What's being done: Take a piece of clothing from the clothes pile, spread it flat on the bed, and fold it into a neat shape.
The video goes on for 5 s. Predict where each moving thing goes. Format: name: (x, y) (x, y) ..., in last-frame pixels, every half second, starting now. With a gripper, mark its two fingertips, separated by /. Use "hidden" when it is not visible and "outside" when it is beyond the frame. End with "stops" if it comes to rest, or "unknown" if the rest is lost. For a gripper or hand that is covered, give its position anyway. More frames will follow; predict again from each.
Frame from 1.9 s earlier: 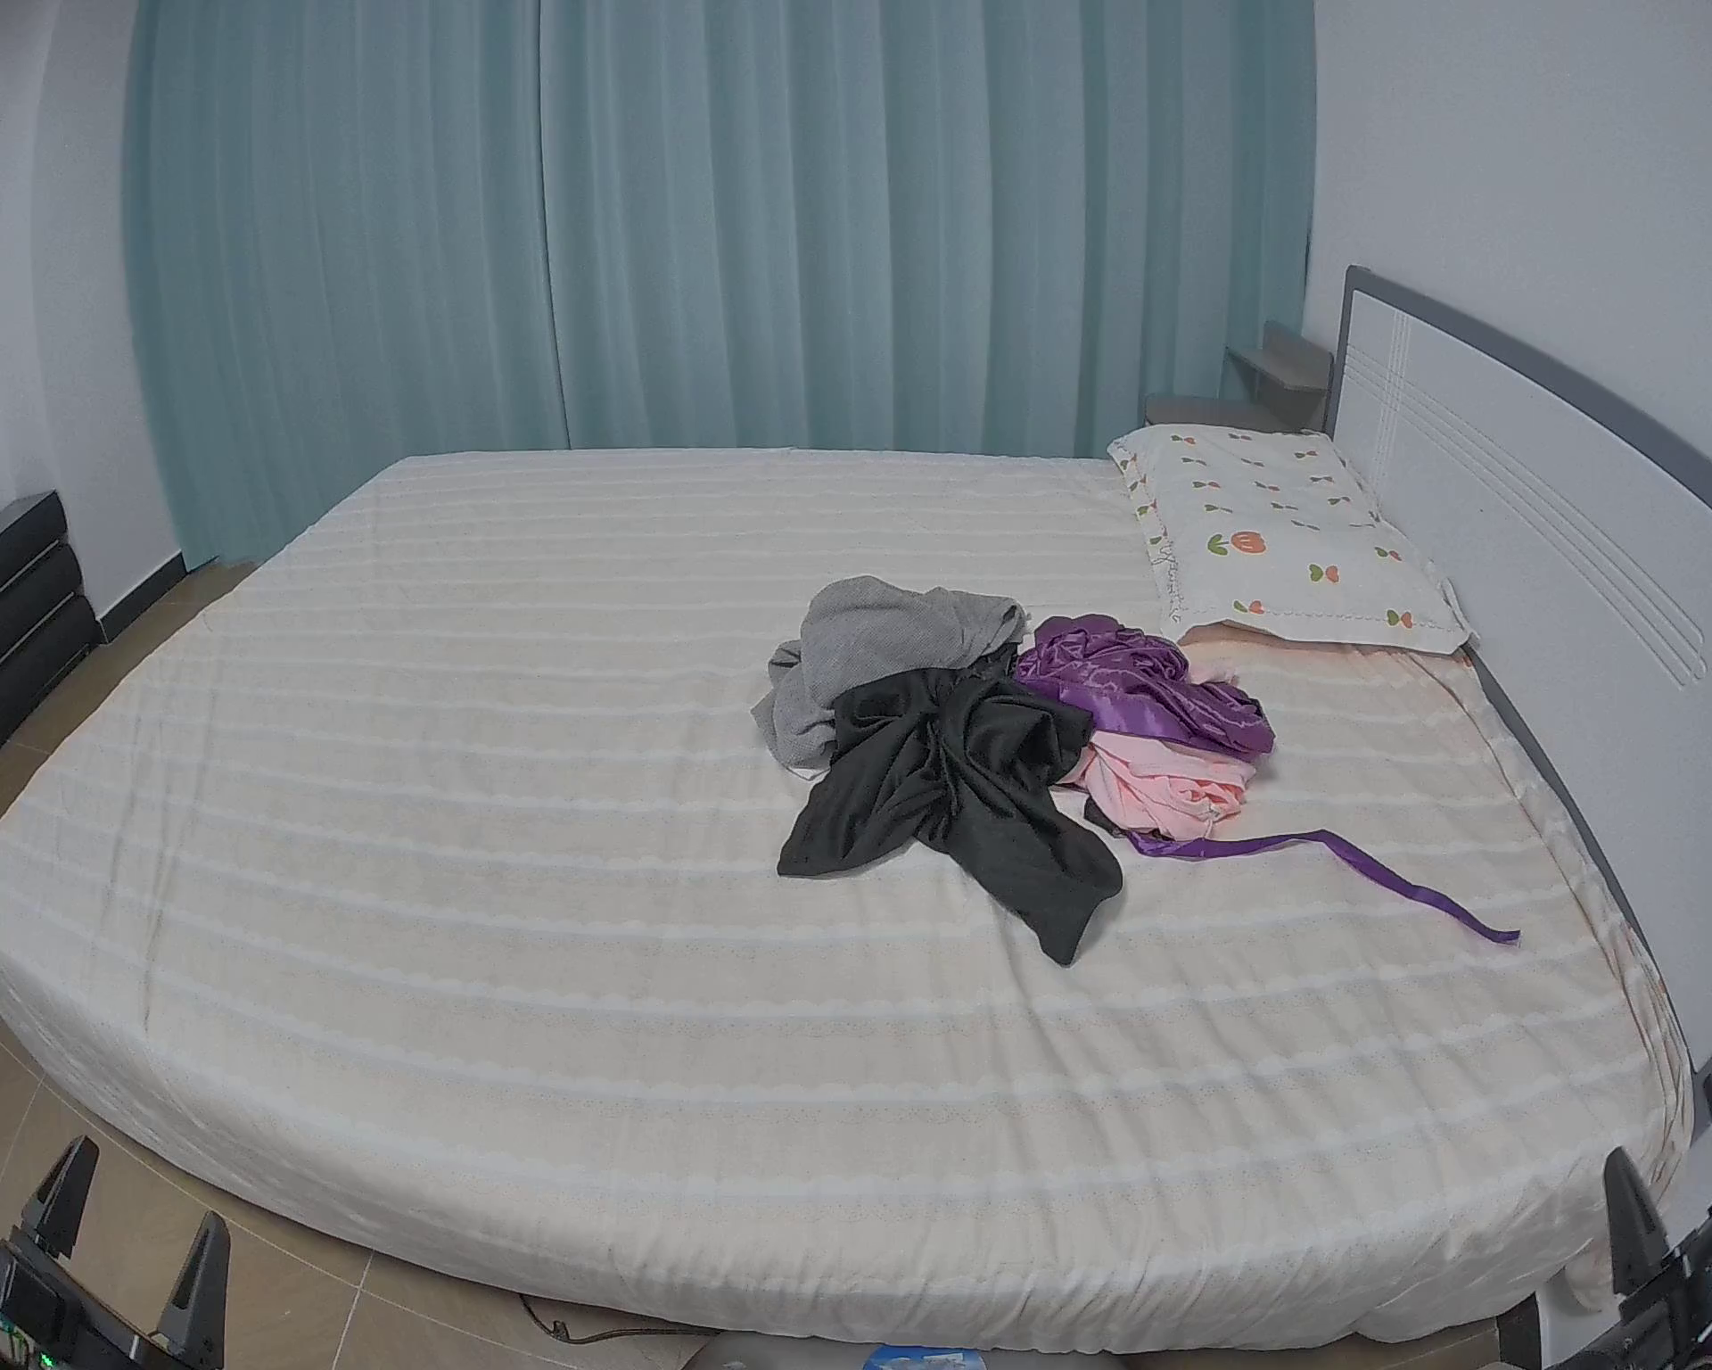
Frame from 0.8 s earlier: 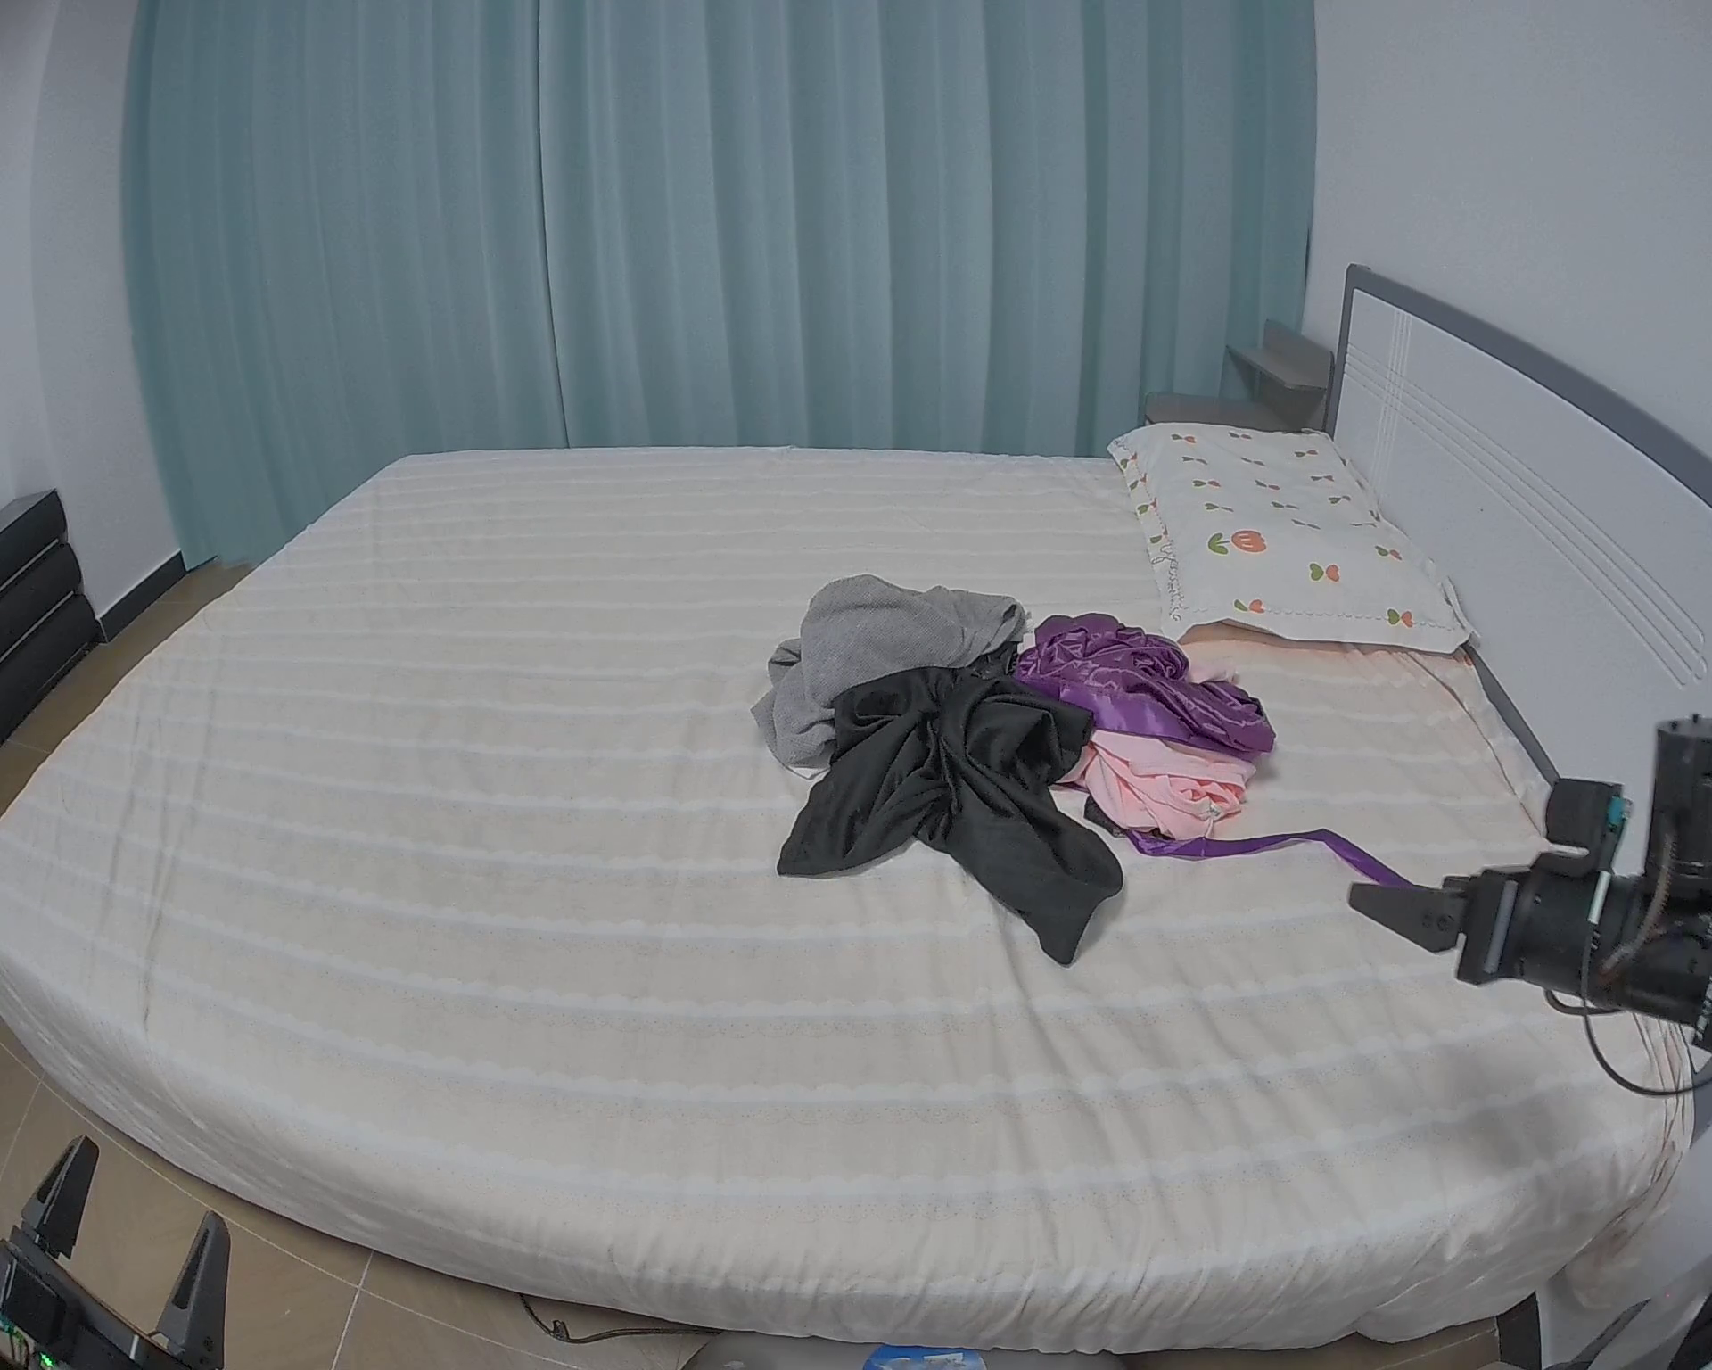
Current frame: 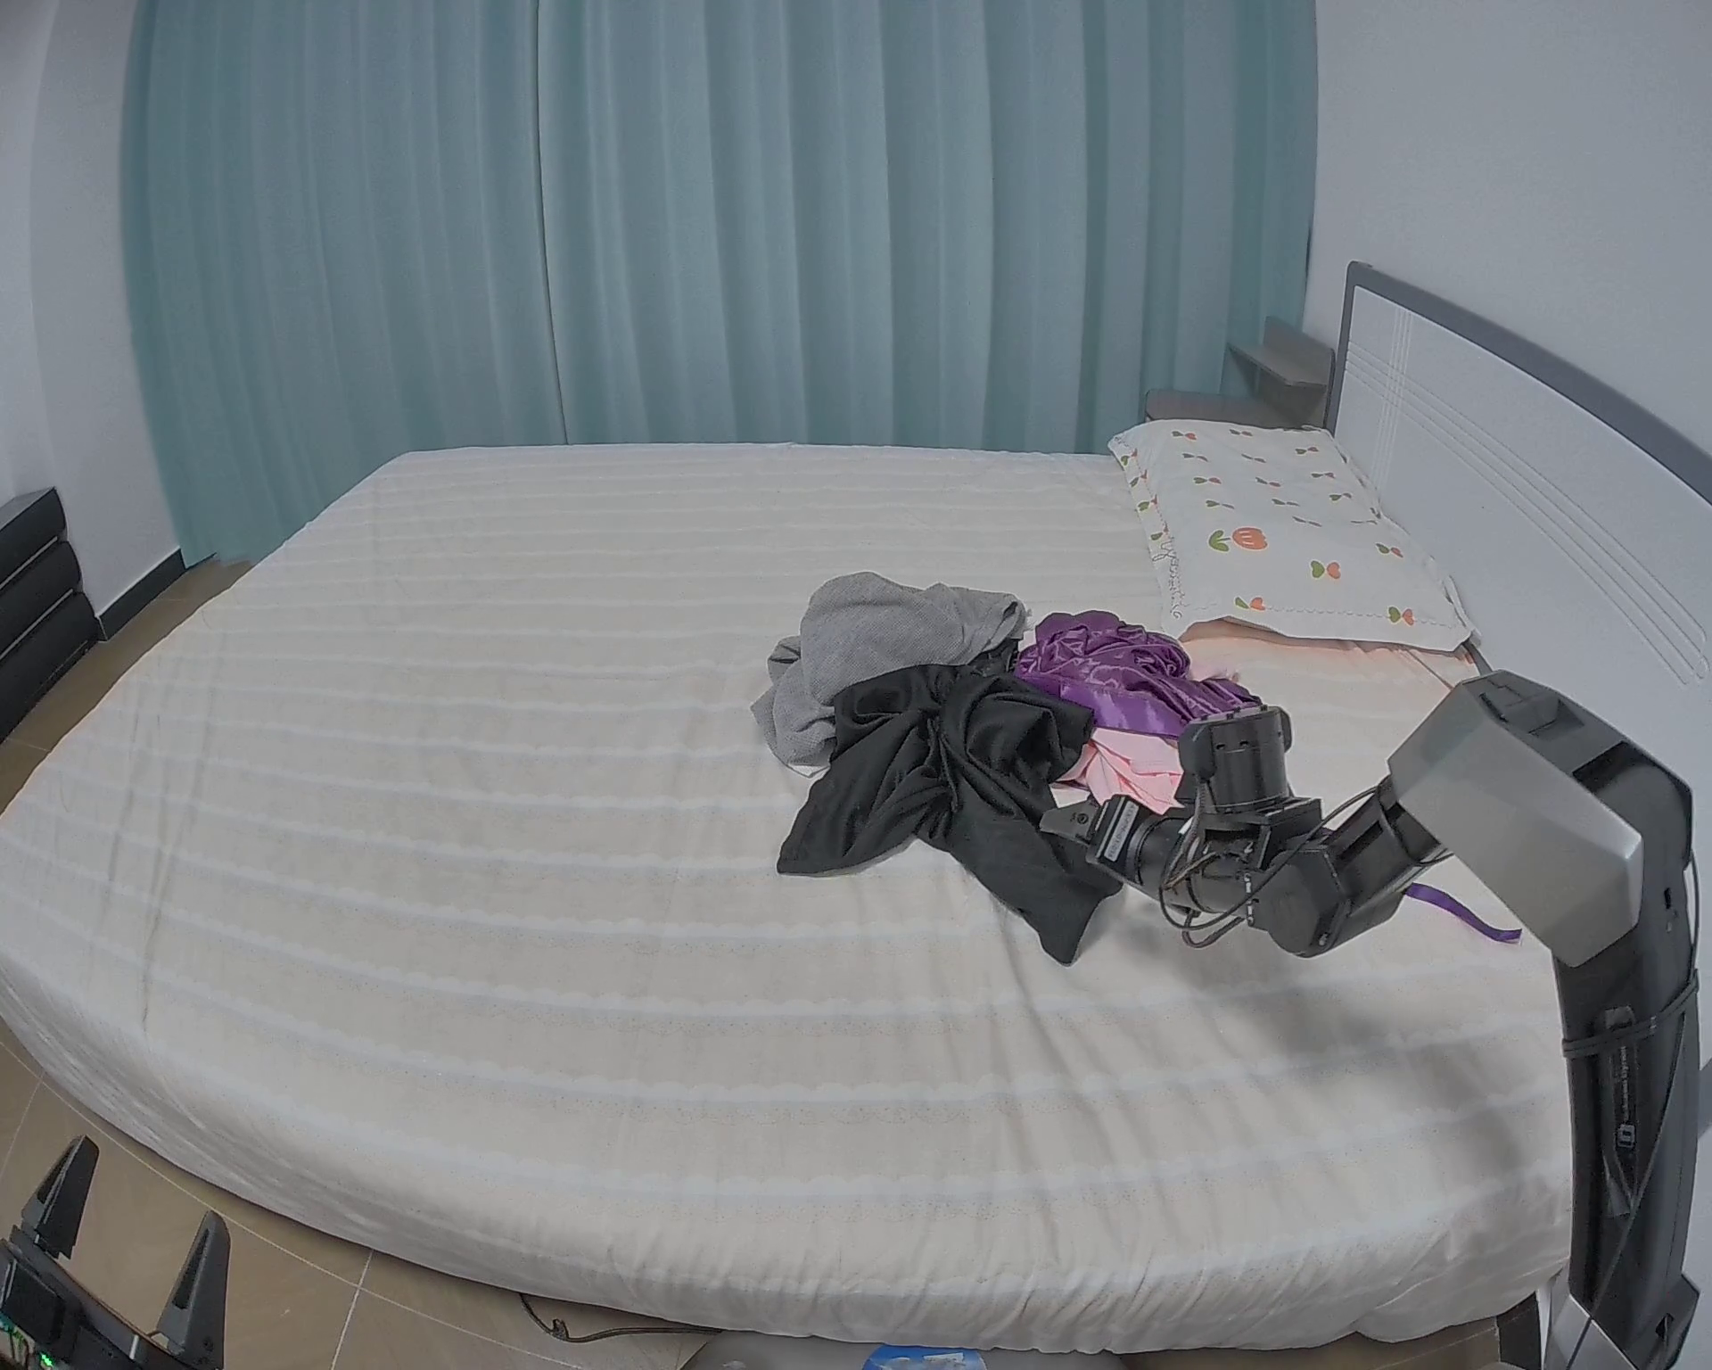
black T-shirt: (952, 787) (952, 787) (952, 787) (964, 791) (984, 792) (1030, 811) (1057, 795) (1083, 749) stops
robot's left gripper: (95, 1144)/(217, 1218) (95, 1144)/(217, 1218) (95, 1144)/(217, 1218) (95, 1144)/(217, 1218) (95, 1144)/(217, 1219) (92, 1139)/(222, 1223) (17, 1011)/(119, 1087) (223, 959)/(338, 1003) (491, 1005)/(609, 1032) (673, 989)/(793, 1012) (780, 959)/(894, 982)
robot's right gripper: (1052, 823)/(1137, 872) (1013, 875)/(1097, 923) (1045, 895)/(1050, 898) (1070, 862)/(1074, 867) (1140, 743)/(1143, 748) (1195, 650)/(1198, 657) (1214, 584)/(1217, 591) (1231, 483)/(1233, 491) (1227, 455)/(1229, 463) stops

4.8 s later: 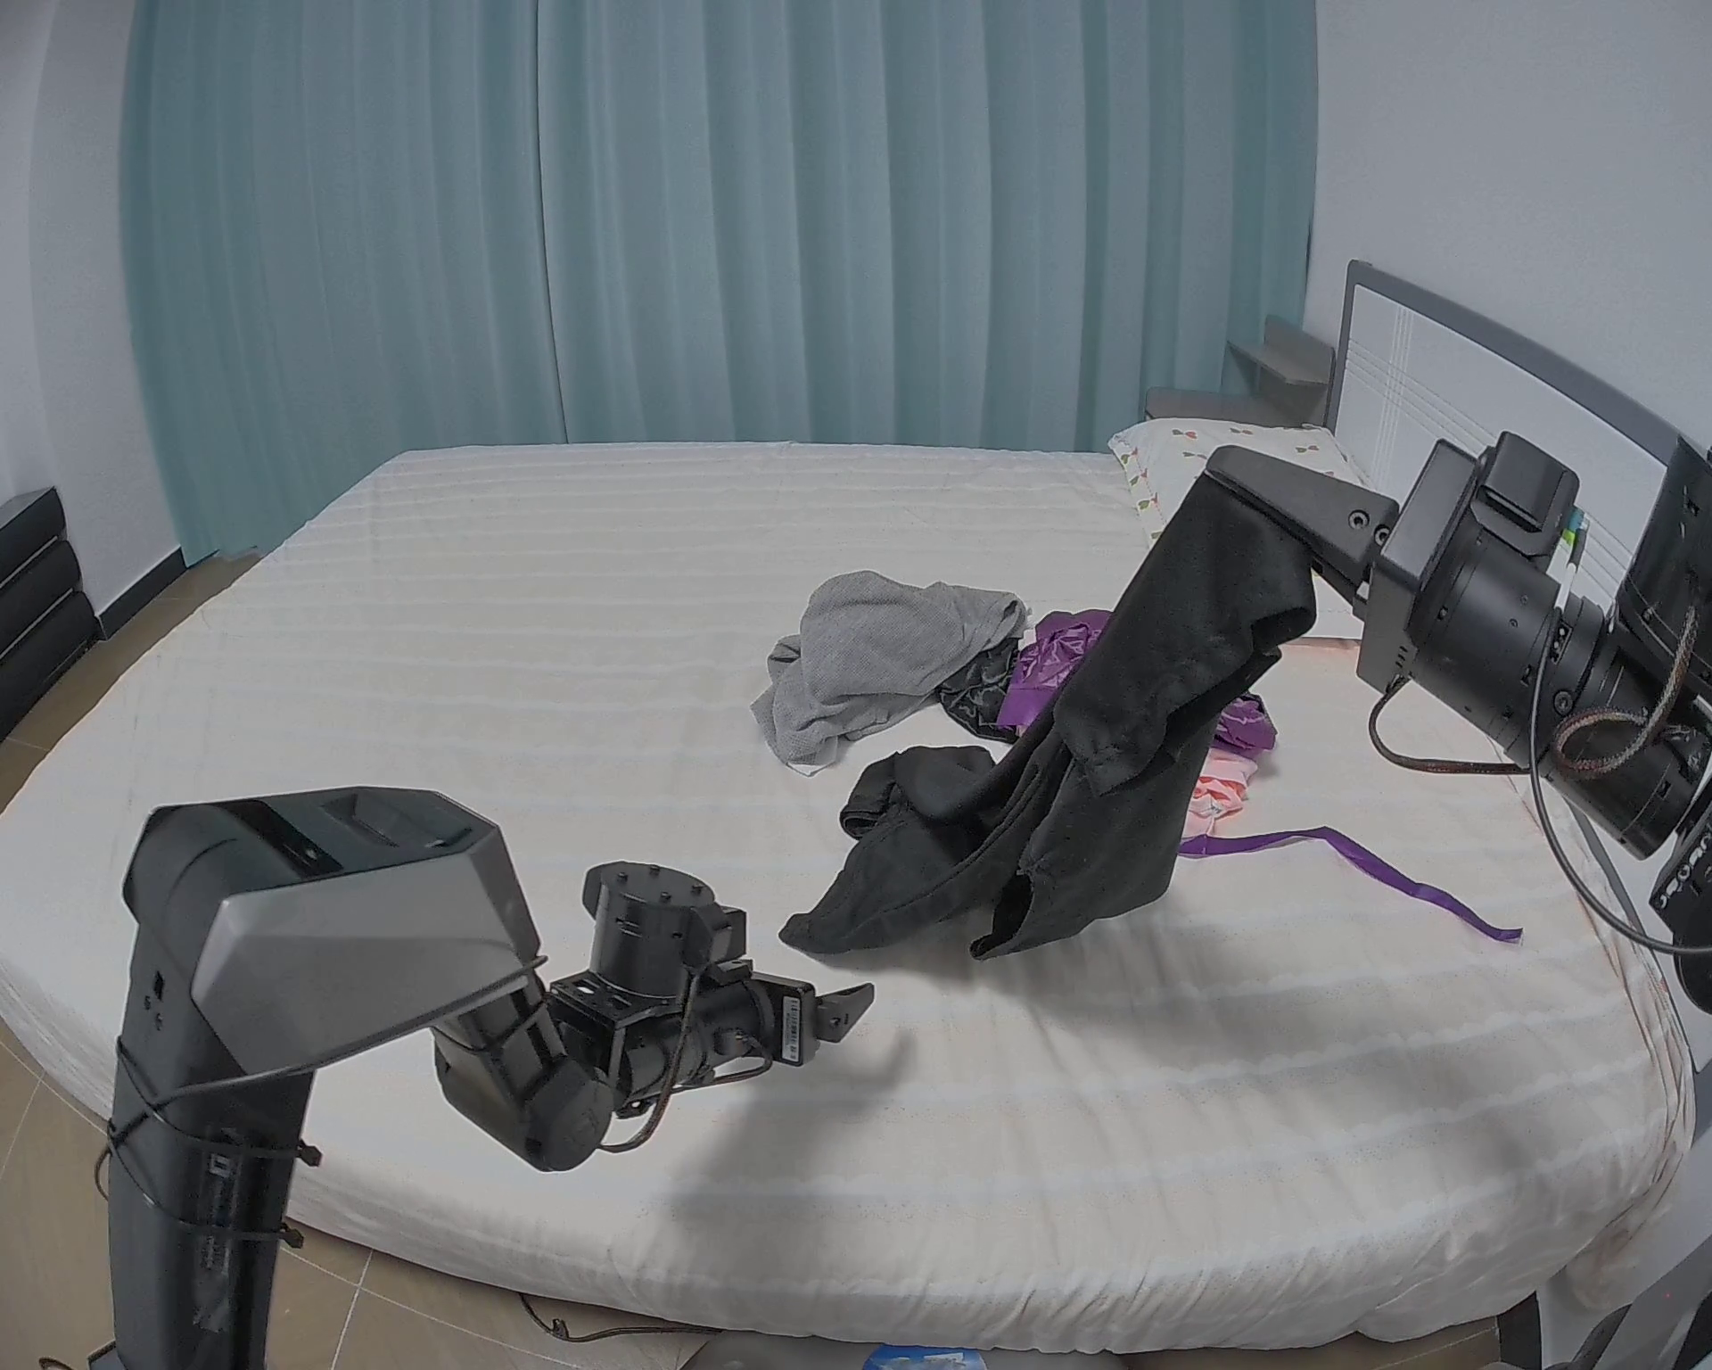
black T-shirt: (1083, 744) (1088, 754) (1076, 790) (1009, 783) (938, 797) (915, 907) (909, 922) (903, 911) (893, 894) (905, 896) (932, 911)
robot's left gripper: (746, 967)/(862, 990) (802, 938)/(907, 955) (814, 959)/(820, 960) (652, 748)/(659, 746) (501, 672)/(508, 668) (586, 892)/(592, 888) (573, 927)/(579, 924) (571, 934)/(577, 930) (574, 929)/(580, 925) (558, 920)/(564, 915) (539, 925)/(544, 920)
robot's right gripper: (1218, 464)/(1220, 472) (1224, 457)/(1225, 465) (1244, 510)/(1246, 517) (1260, 475)/(1264, 481) (1243, 539)/(1247, 545) (1200, 753)/(1204, 758) (1201, 772)/(1205, 777) (1203, 772)/(1207, 777) (1201, 771)/(1205, 776) (1209, 754)/(1213, 759) (1222, 737)/(1227, 742)

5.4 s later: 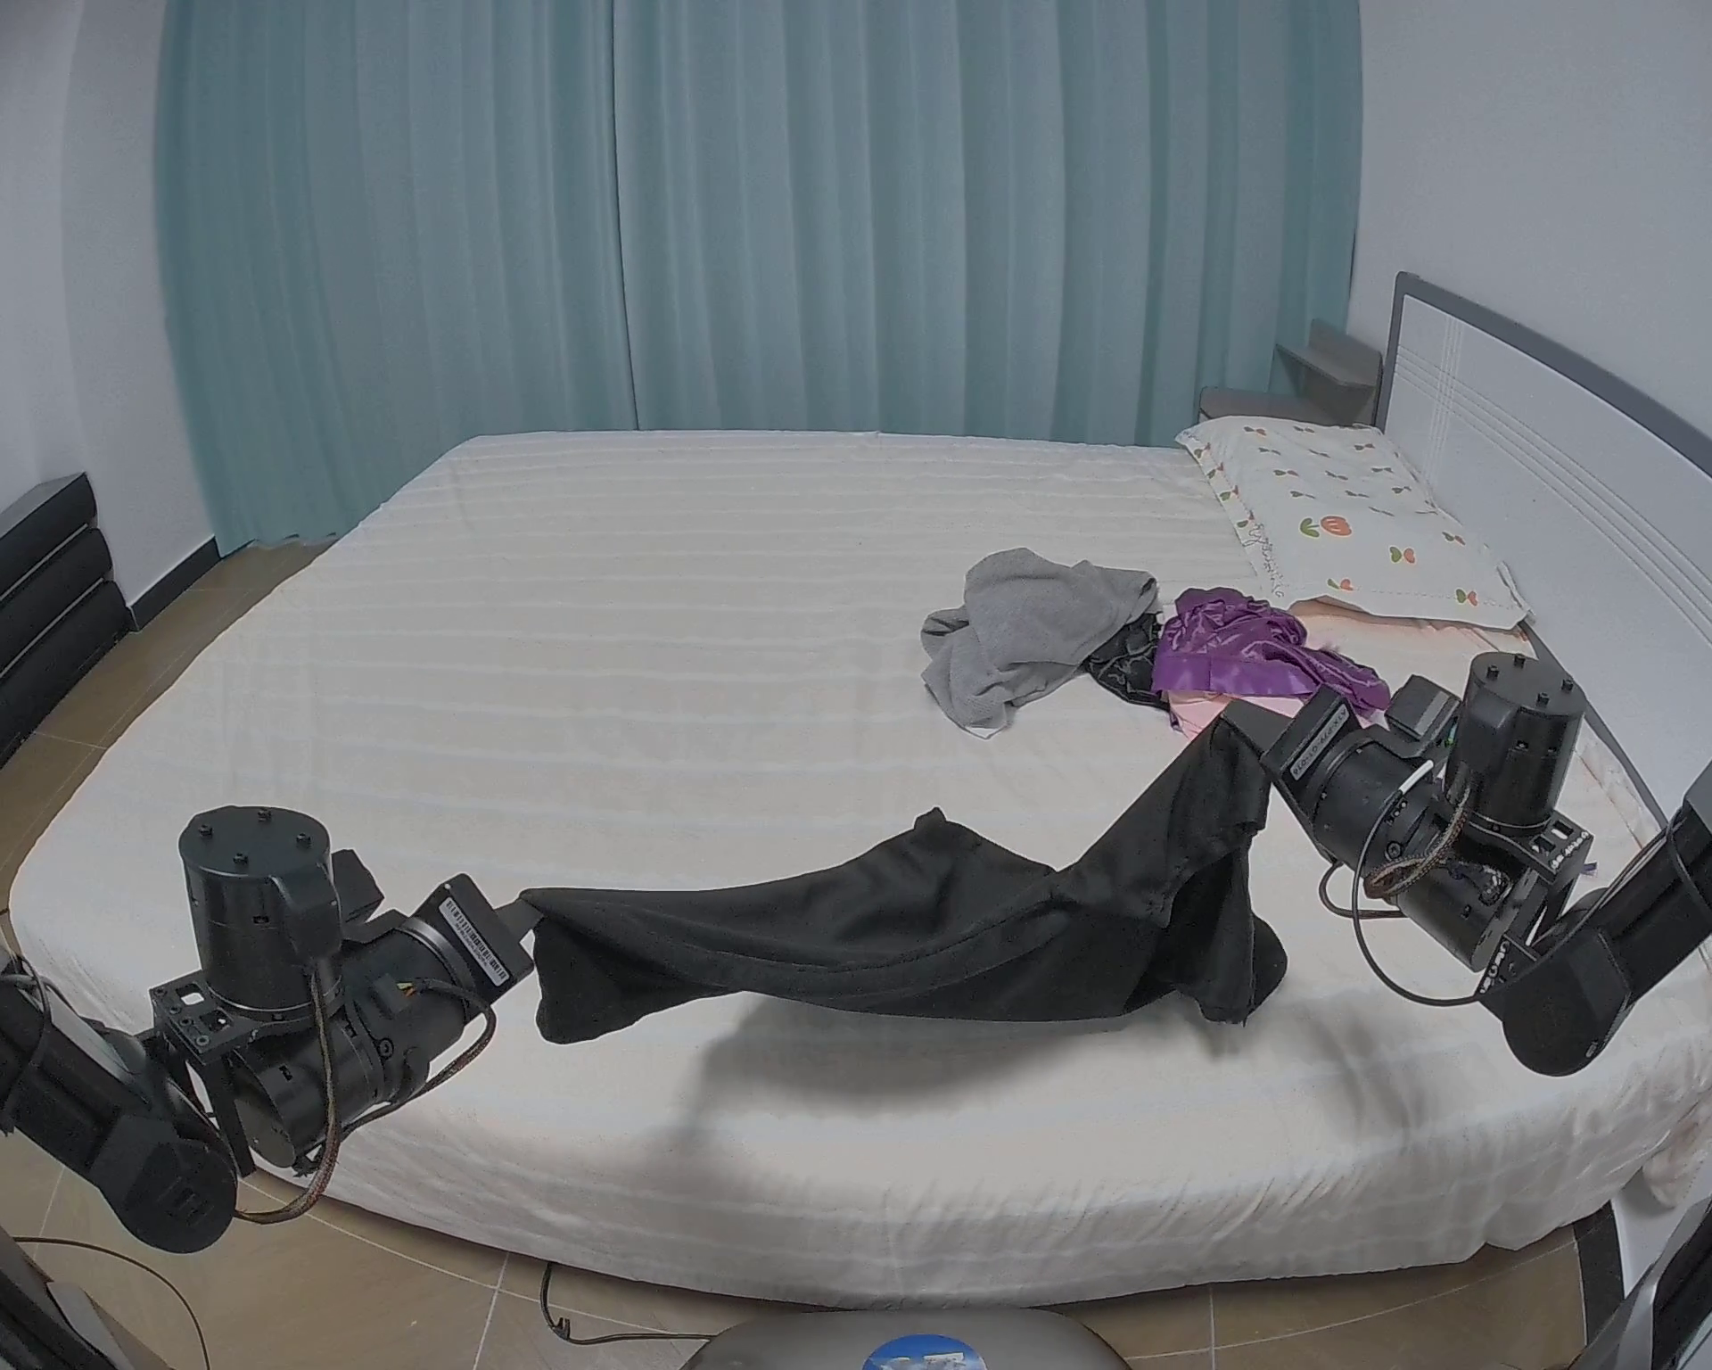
black T-shirt: (950, 923) (976, 934) (984, 937) (990, 947) (995, 959) (988, 960) (960, 889) (942, 813) (953, 847) (963, 923) (958, 968)
robot's left gripper: (526, 917)/(531, 912) (524, 917)/(529, 912) (520, 912)/(526, 907) (518, 912)/(523, 907) (509, 914)/(515, 909) (505, 948)/(511, 944) (410, 893)/(415, 889) (410, 674)/(415, 667) (503, 647)/(509, 640) (585, 647)/(590, 642) (629, 648)/(634, 643)
robot's right gripper: (1232, 715)/(1236, 720) (1235, 714)/(1239, 720) (1231, 716)/(1235, 721) (1230, 719)/(1233, 724) (1241, 743)/(1245, 749) (1276, 769)/(1279, 774) (1433, 623)/(1435, 630) (1530, 327)/(1532, 336) (1383, 374)/(1386, 381) (1321, 484)/(1325, 489) (1291, 578)/(1294, 583)

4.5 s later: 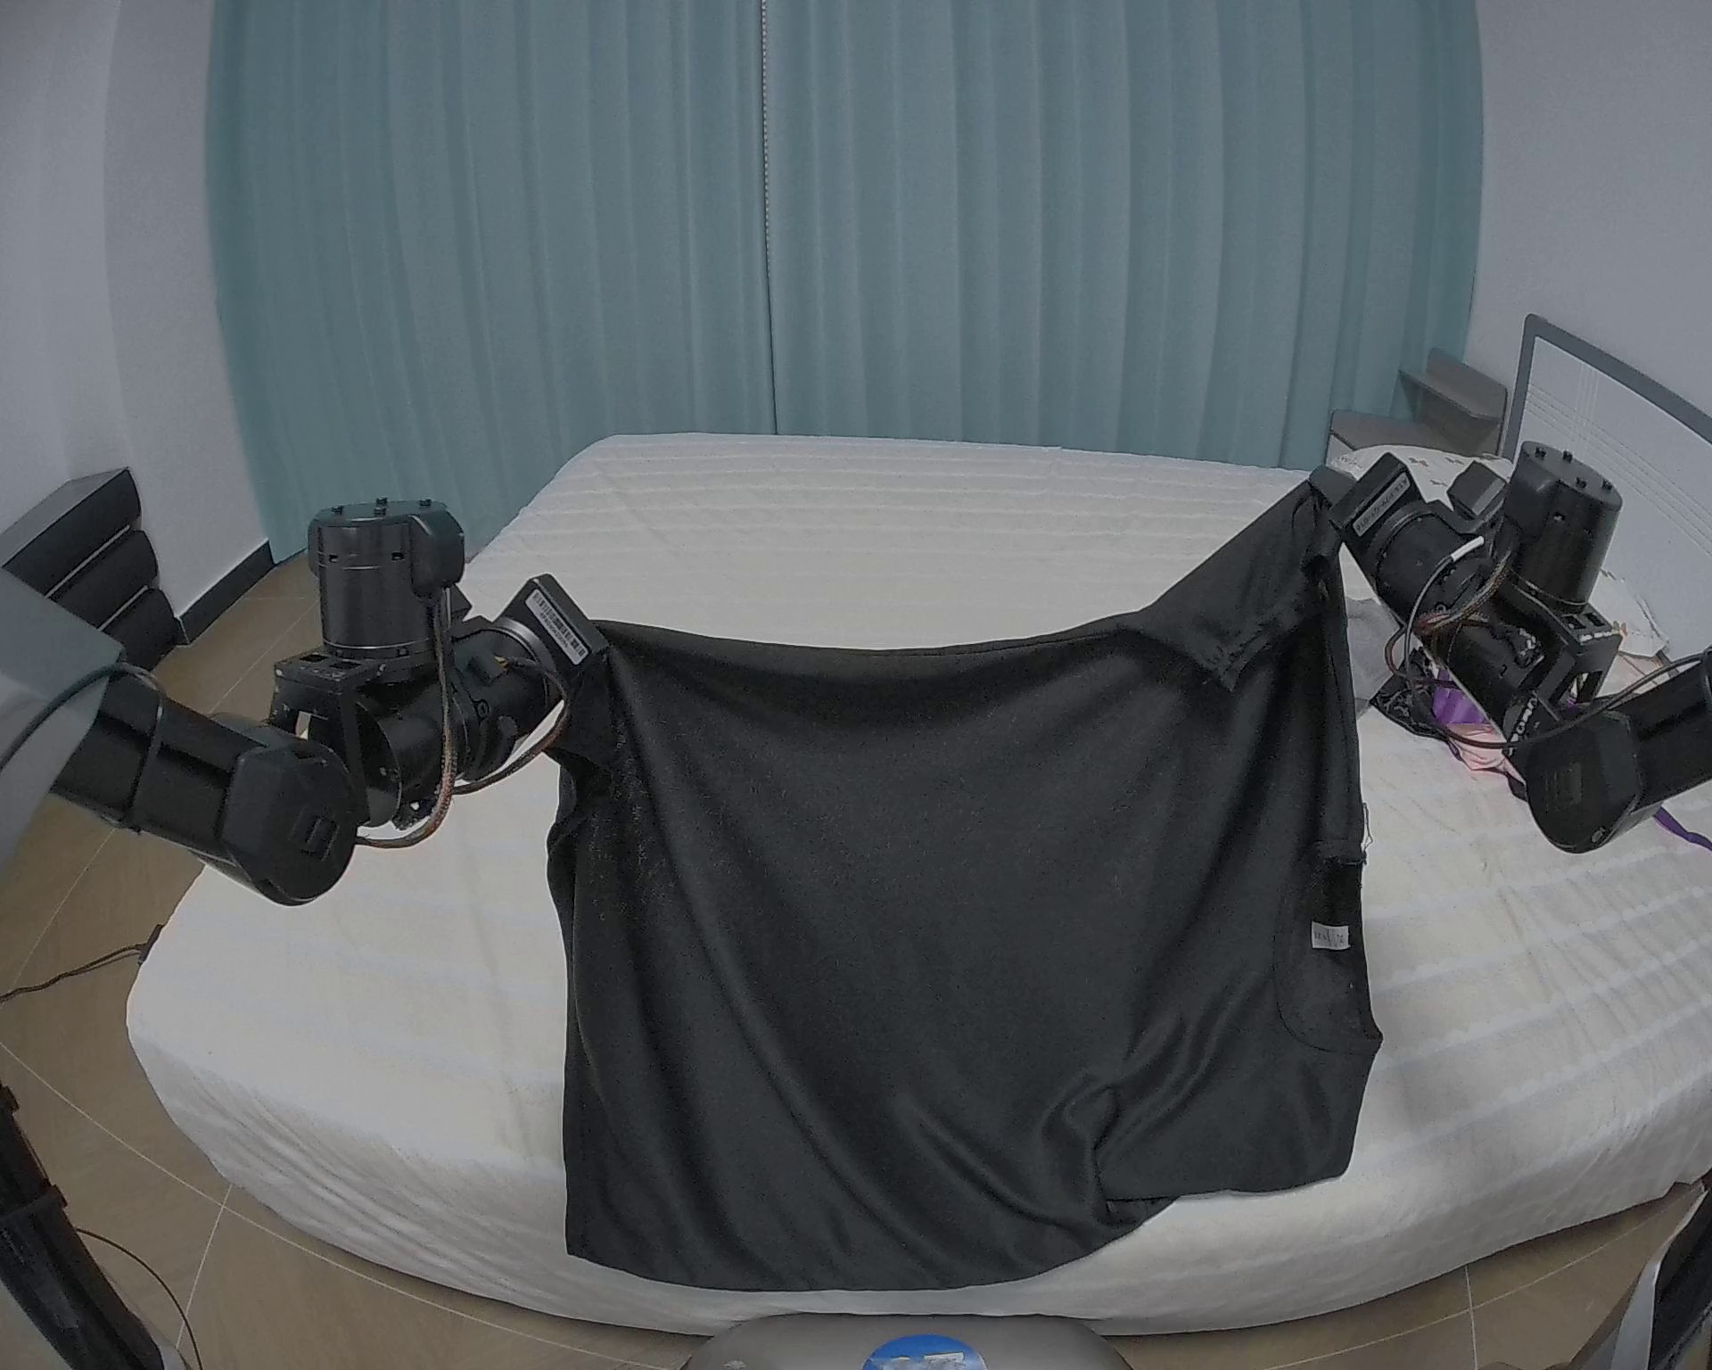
black T-shirt: (963, 923) (958, 968) (953, 1013) (950, 1049) stops
robot's left gripper: (585, 647)/(590, 642) (629, 648)/(634, 643) (656, 691)/(661, 686) (621, 816)/(703, 746) (589, 880)/(669, 803) (559, 963)/(626, 867) (563, 998)/(627, 901) (565, 1023)/(629, 928) stops
robot's right gripper: (1321, 484)/(1325, 489) (1291, 578)/(1294, 583) (1253, 637)/(1257, 641) (1190, 717)/(1254, 779) (1189, 757)/(1251, 821) (1182, 794)/(1245, 864) (1167, 785)/(1230, 856) (1156, 796)/(1222, 866) (1148, 822)/(1219, 883) (1176, 849)/(1180, 852) (1171, 739)/(1174, 743)

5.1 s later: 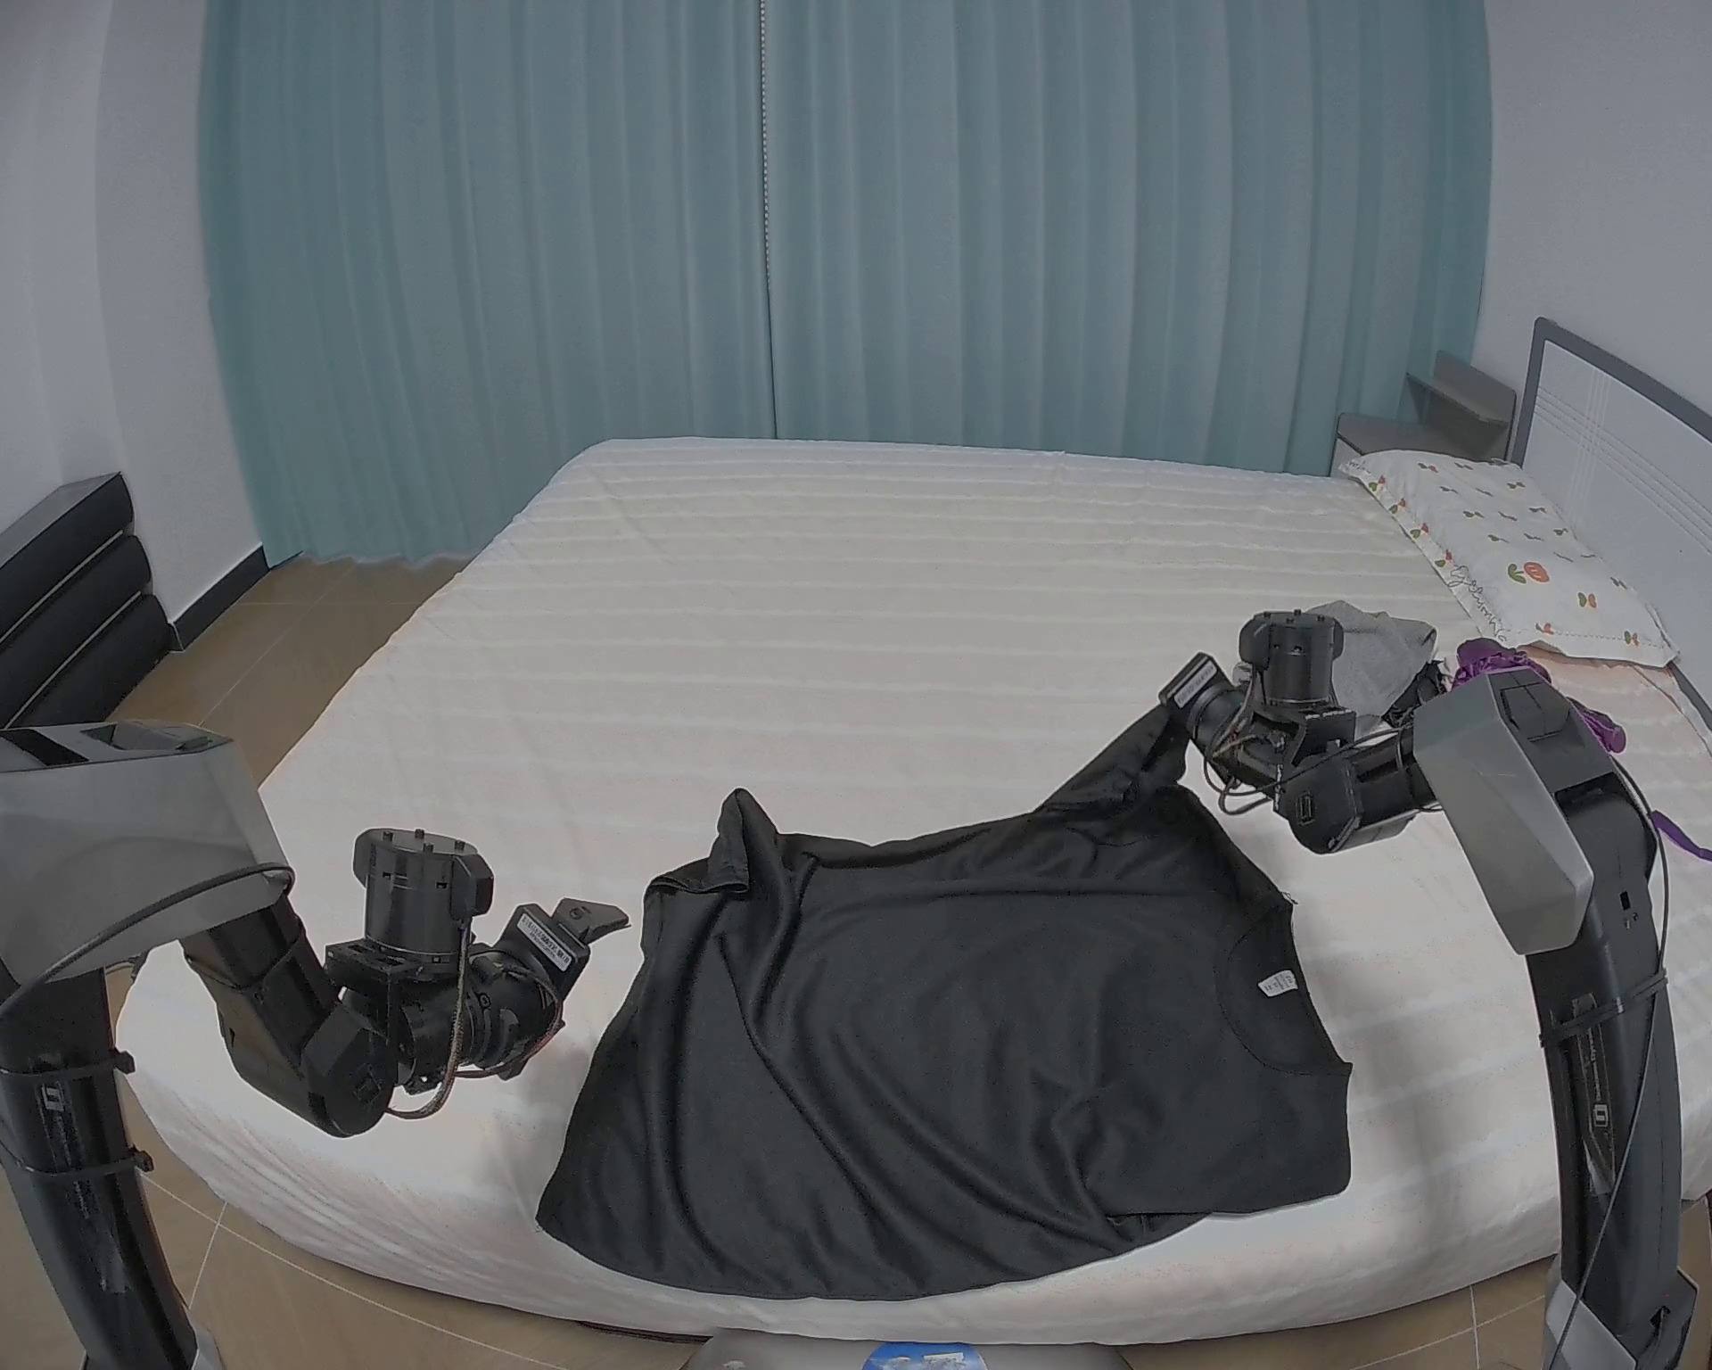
robot's left gripper: (558, 1020)/(620, 922) (556, 1005)/(612, 906) (556, 1009)/(612, 910) (560, 968)/(619, 872) (633, 874)/(708, 792) (692, 904)/(775, 838) (700, 889)/(755, 848) (663, 816)/(667, 812) (608, 747)/(612, 743) (601, 770)/(605, 766) (604, 774)/(608, 770)
robot's right gripper: (1172, 702)/(1175, 706) (1159, 709)/(1162, 712) (1131, 709)/(1185, 771) (1165, 742)/(1217, 825) (1198, 742)/(1240, 835) (1200, 752)/(1241, 847) (1191, 762)/(1232, 855) (1190, 770)/(1232, 862) (1188, 756)/(1237, 839) (1190, 778)/(1257, 834) (1194, 820)/(1204, 826)

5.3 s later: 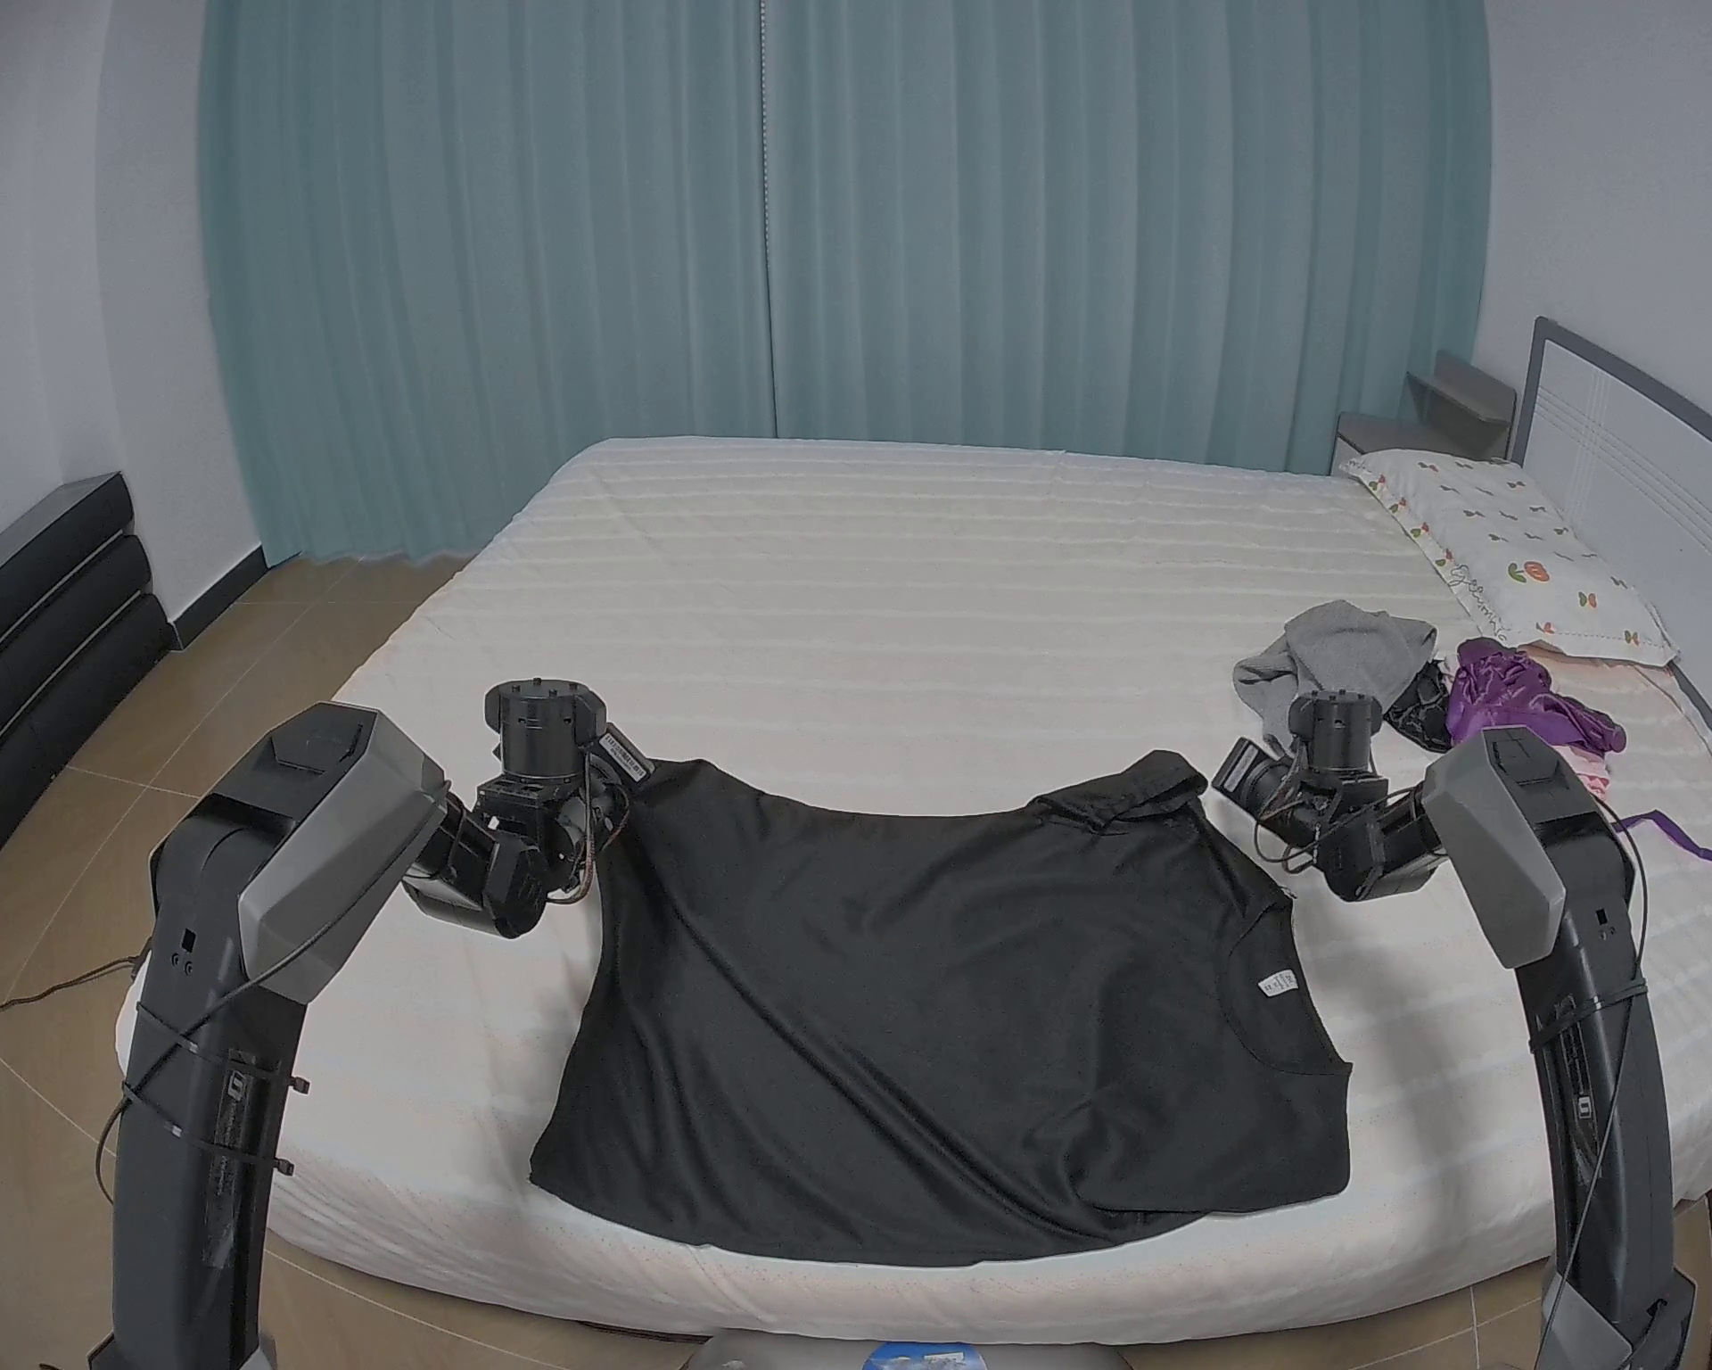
black T-shirt: (939, 1014) (934, 1006) (936, 1009) (936, 999) (938, 989) (940, 983) (944, 987) (947, 990) (947, 990) (942, 947) (942, 940)
robot's left gripper: (602, 769)/(607, 765) (586, 750)/(590, 746) (590, 759)/(594, 755) (591, 767)/(595, 764) (589, 746)/(593, 742) (578, 811)/(632, 758) (550, 869)/(627, 798) (531, 1019)/(614, 937) (524, 1092)/(608, 1011) (525, 1103)/(610, 1024) (538, 1114)/(626, 1042)
robot's right gripper: (1230, 776)/(1233, 780) (1234, 737)/(1267, 769) (1171, 803)/(1242, 844) (1212, 800)/(1216, 803) (1264, 724)/(1268, 727) (1219, 746)/(1276, 792) (1246, 797)/(1305, 860) (1303, 887)/(1358, 961) (1318, 918)/(1370, 993) (1311, 929)/(1364, 1003) (1293, 946)/(1348, 1018)

